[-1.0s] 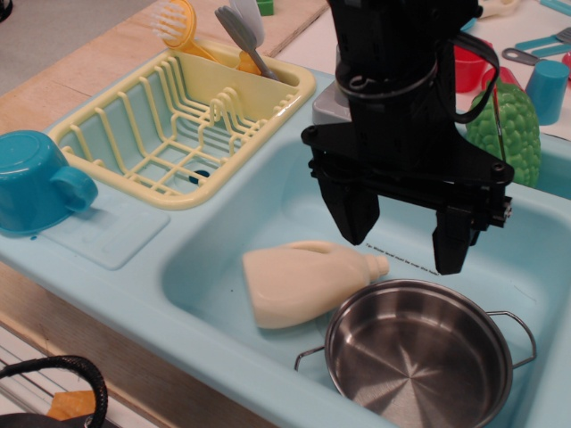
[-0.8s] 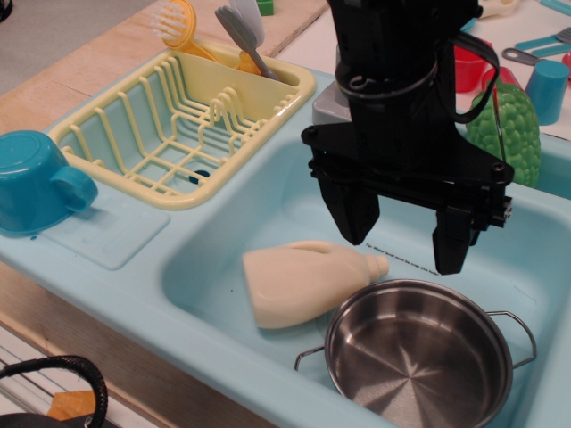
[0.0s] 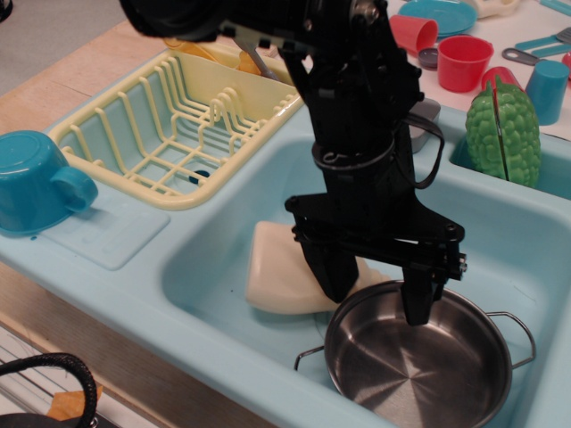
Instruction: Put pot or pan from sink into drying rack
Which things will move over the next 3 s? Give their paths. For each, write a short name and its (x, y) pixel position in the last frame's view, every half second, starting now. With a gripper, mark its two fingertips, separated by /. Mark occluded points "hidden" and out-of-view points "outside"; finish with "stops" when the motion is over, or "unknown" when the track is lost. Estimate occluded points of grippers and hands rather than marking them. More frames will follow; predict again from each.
steel pot with two handles: (418, 360) (425, 358) (437, 351) (412, 252) (312, 170) (237, 106) (183, 85)
cream detergent bottle: (305, 271) (314, 240) (327, 242) stops
black robot gripper: (338, 300)/(417, 323) (334, 336)/(383, 351) (348, 344)/(365, 352) (324, 245)/(340, 254) (239, 170)/(254, 179) (176, 108)/(191, 117) (128, 90)/(144, 99)

